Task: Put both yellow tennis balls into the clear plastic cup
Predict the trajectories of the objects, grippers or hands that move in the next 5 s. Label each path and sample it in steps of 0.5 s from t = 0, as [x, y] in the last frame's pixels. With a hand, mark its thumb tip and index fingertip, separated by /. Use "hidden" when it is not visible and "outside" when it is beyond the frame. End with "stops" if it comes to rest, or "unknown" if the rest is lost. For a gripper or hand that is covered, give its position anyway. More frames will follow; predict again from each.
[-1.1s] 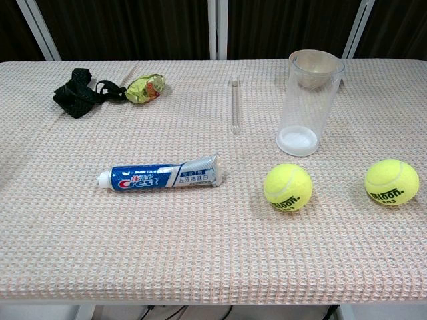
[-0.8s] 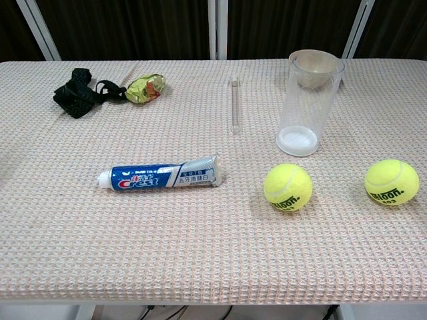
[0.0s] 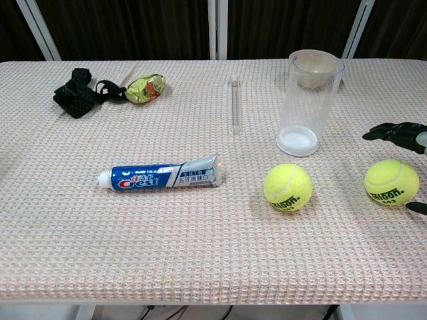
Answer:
yellow tennis ball: [392, 182] [393, 158] [393, 54] [341, 22] [319, 56] [299, 128] stops
yellow tennis ball: [288, 187] [288, 187] [288, 187] [288, 187] [288, 187] [288, 187] [288, 187] [287, 188] [287, 181] [290, 91] [318, 19]
right five-fingered robot hand: [406, 205]/[363, 137] [394, 182]/[366, 144] [391, 83]/[366, 41] [339, 46]/[318, 7] [325, 59]/[302, 16] [320, 74]/[285, 21] [312, 181]/[250, 117] [312, 205]/[262, 158] [304, 201]/[264, 165] [303, 115]/[266, 76] [326, 45]/[296, 3]

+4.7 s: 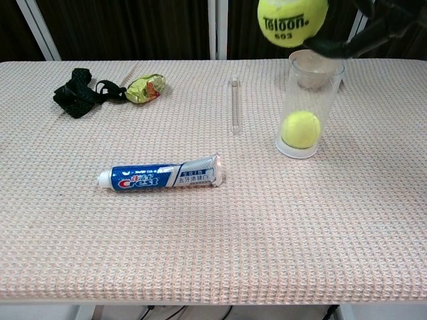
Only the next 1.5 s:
yellow tennis ball: [292, 13] [331, 26] [315, 71] [310, 97]
right five-fingered robot hand: [304, 43]/[268, 0] [339, 48]/[312, 6] [341, 80]/[314, 13] outside

